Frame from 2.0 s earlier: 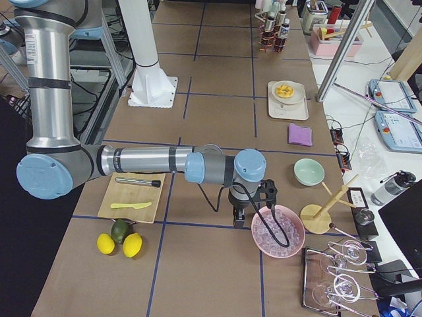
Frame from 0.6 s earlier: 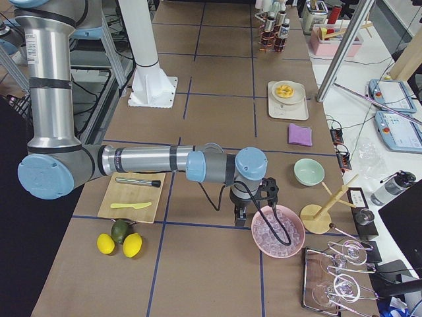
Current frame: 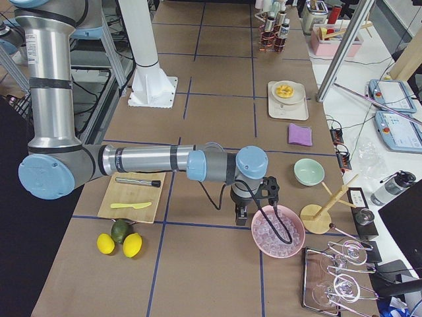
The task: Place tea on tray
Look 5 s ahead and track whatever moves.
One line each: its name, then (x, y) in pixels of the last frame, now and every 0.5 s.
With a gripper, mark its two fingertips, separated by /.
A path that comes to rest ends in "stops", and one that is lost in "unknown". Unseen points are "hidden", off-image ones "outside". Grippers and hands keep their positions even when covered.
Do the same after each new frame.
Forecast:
robot's left gripper: outside outside outside outside outside/(259, 4) (266, 4)/(266, 10) (270, 10)/(270, 16) (271, 12)/(271, 17) stops

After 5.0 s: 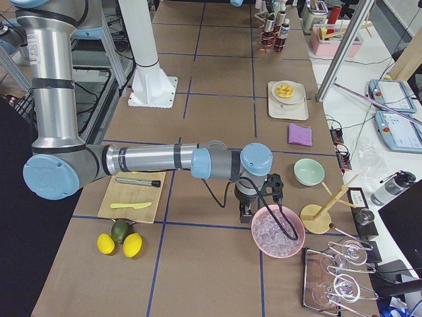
dark tea bottle with white cap: (268, 30) (268, 30) (269, 27) (269, 23) (269, 19) (269, 14) (269, 10) (262, 11) (256, 20) (251, 34) (245, 48)
robot's left gripper: (272, 14)/(272, 18) (272, 15)/(272, 17) (272, 14)/(272, 16) (273, 8)/(273, 10) (274, 0)/(274, 2) outside outside outside outside (254, 10)/(254, 12) (250, 30)/(250, 33)

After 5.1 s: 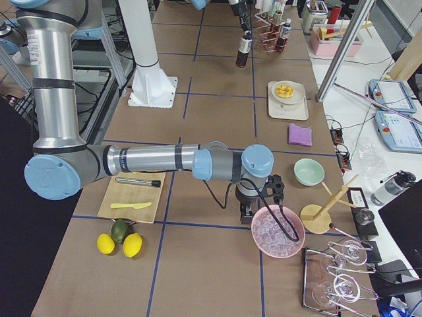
dark tea bottle with white cap: (244, 51) (242, 60) (240, 69) (238, 75) (235, 80) stops
robot's left gripper: (249, 33)/(249, 36) (247, 46)/(247, 49) (244, 55)/(244, 58) (242, 62)/(242, 65) (240, 64)/(239, 68) (239, 61)/(238, 68) (239, 57)/(238, 66) (247, 48)/(247, 56) (253, 34)/(252, 42) (245, 22)/(243, 31) (242, 17)/(240, 25)
robot's right gripper: (242, 196)/(243, 219) (242, 196)/(243, 219) (242, 196)/(243, 219) (242, 196)/(243, 219) (242, 196)/(243, 219) (241, 197)/(243, 220) (247, 191)/(249, 214) (262, 167)/(264, 188) (262, 137)/(264, 156) (259, 108)/(260, 126) (253, 84)/(252, 100)

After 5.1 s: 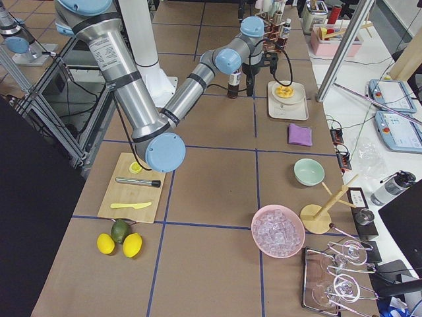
dark tea bottle with white cap: (233, 83) (233, 83) (233, 83) (233, 83) (233, 83) (233, 83) (233, 83) (234, 82) (238, 80) (246, 80) (261, 82)
robot's left gripper: (242, 15)/(240, 23) (243, 4)/(240, 12) outside/(240, 7) stops
robot's right gripper: (251, 81)/(250, 96) (243, 68)/(243, 83) (238, 59)/(238, 72) (239, 54)/(238, 65) (234, 58)/(234, 68) (234, 63)/(234, 71) (234, 67)/(234, 71) (235, 68)/(235, 71) (236, 66)/(236, 70) (247, 64)/(247, 68) (269, 67)/(269, 71)

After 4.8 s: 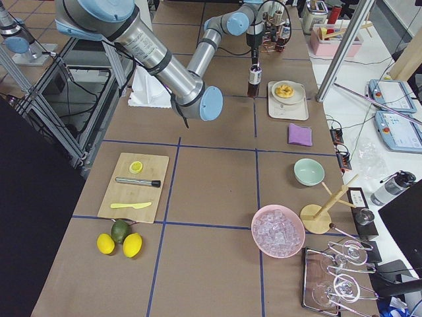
dark tea bottle with white cap: (254, 80) (272, 86) (286, 92) (289, 95) (293, 99) stops
robot's right gripper: (259, 66)/(259, 70) (282, 68)/(282, 72) (292, 79)/(293, 83) (295, 80)/(296, 84) (297, 82)/(298, 86) (297, 82)/(298, 86) (296, 80)/(297, 86) (296, 73)/(299, 84) (297, 71)/(299, 83) (282, 92)/(287, 107) (263, 141)/(271, 159)

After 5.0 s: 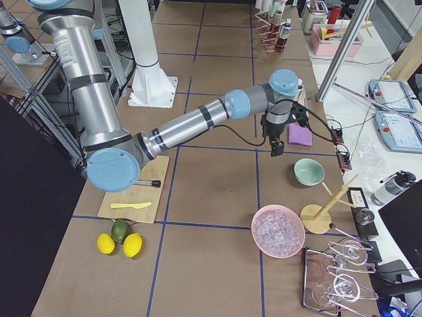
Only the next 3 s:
robot's right gripper: (266, 135)/(274, 153) (243, 173)/(249, 194) (227, 193)/(230, 216) (218, 207)/(217, 231) (221, 206)/(220, 230) (224, 204)/(223, 229) (224, 204)/(224, 229)

